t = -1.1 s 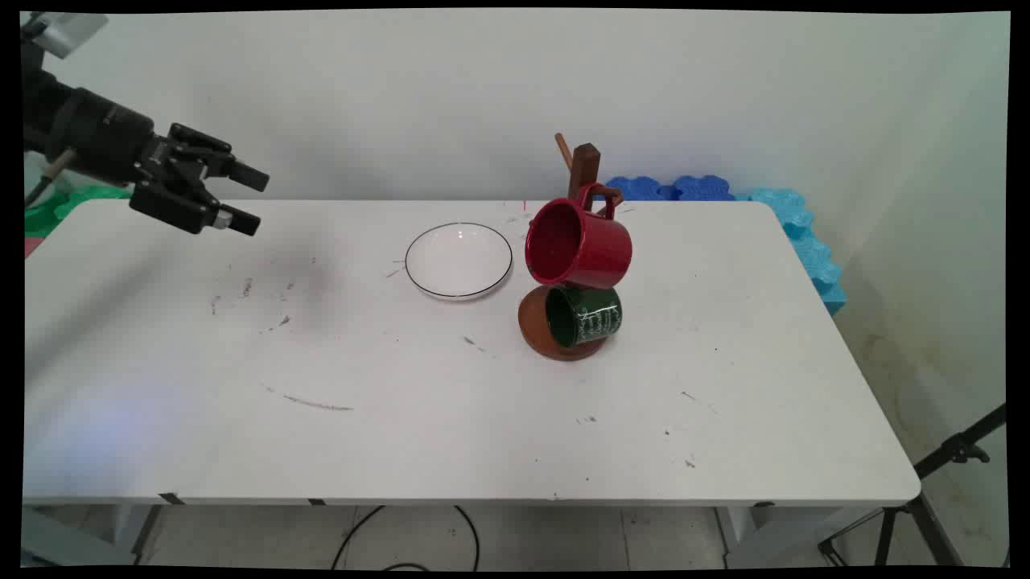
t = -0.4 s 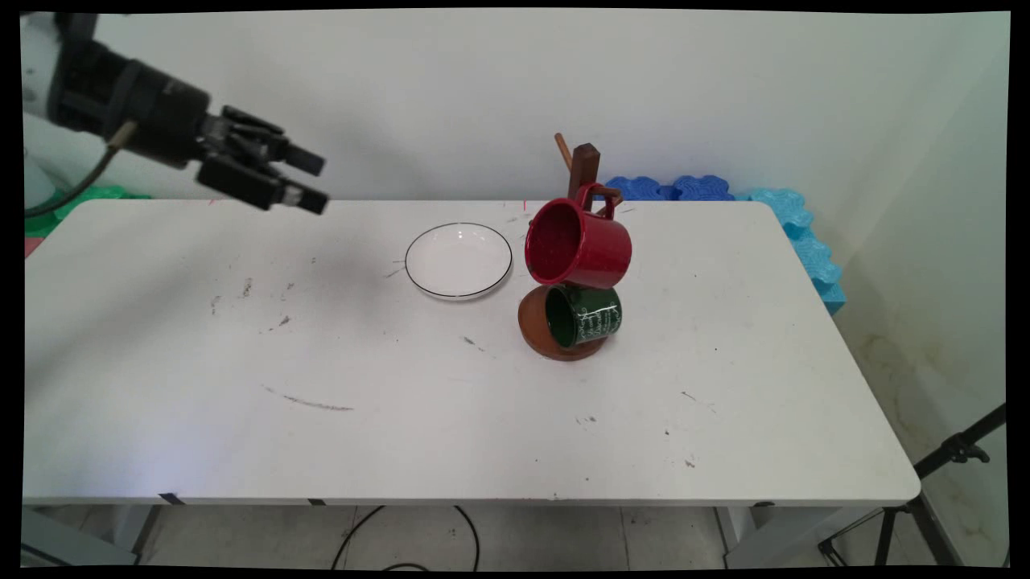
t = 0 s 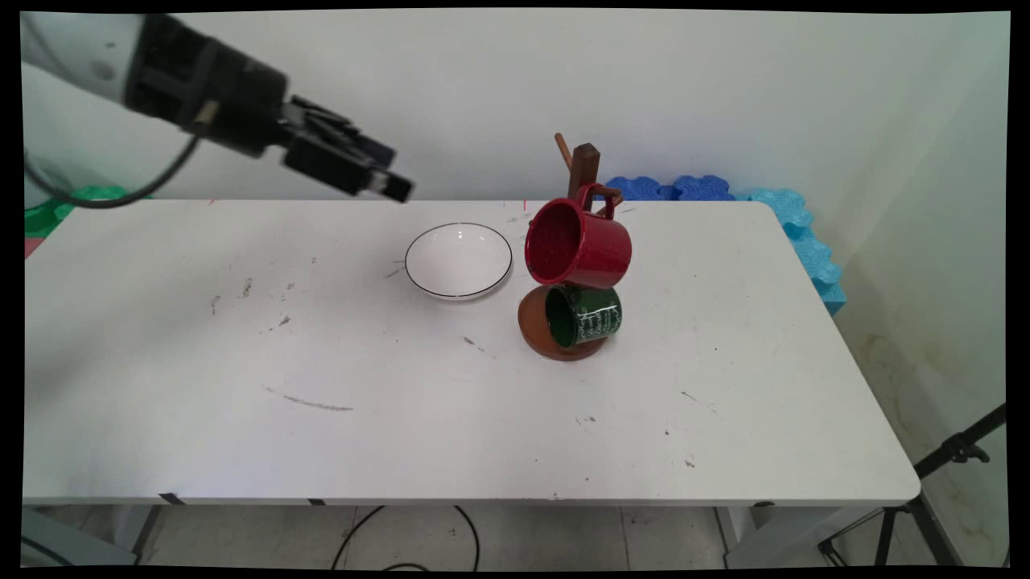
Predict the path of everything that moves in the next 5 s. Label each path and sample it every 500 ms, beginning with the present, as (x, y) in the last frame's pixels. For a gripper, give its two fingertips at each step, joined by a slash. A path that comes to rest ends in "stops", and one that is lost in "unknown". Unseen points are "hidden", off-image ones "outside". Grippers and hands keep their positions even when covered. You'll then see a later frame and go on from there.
red mug: (579, 241) (579, 241) (579, 241) (579, 241) (580, 241) (586, 243) (588, 246) (595, 243) (604, 233) (582, 233) (511, 242)
black robot gripper: (409, 193)/(393, 158) (519, 211)/(487, 178) (586, 253)/(550, 224) (614, 277)/(577, 248) (621, 285)/(587, 258) (610, 278)/(597, 266) (612, 282)/(603, 271) (619, 279)/(609, 269) (628, 268)/(617, 258) (600, 271)/(592, 260) (518, 283)/(514, 272)

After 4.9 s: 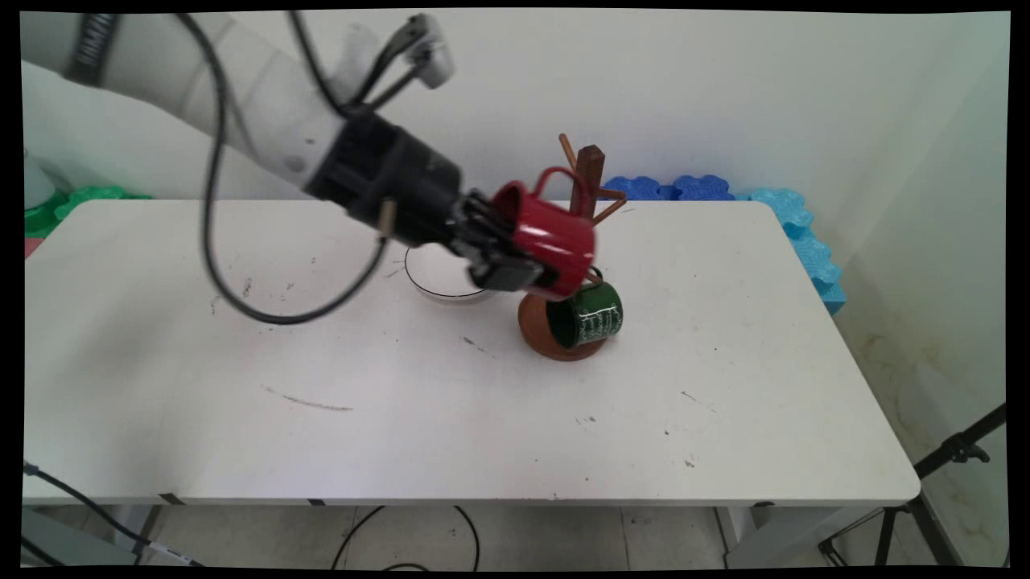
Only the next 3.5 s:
red mug: (539, 238) (435, 253) (360, 272) (347, 278) (356, 291) (373, 301) (386, 313) (398, 325)
black robot gripper: (549, 278)/(544, 267) (434, 296)/(434, 285) (349, 315)/(352, 306) (336, 318)/(340, 310) (345, 330)/(349, 322) (359, 339)/(365, 331) (369, 348)/(376, 340) (377, 356)/(385, 349)

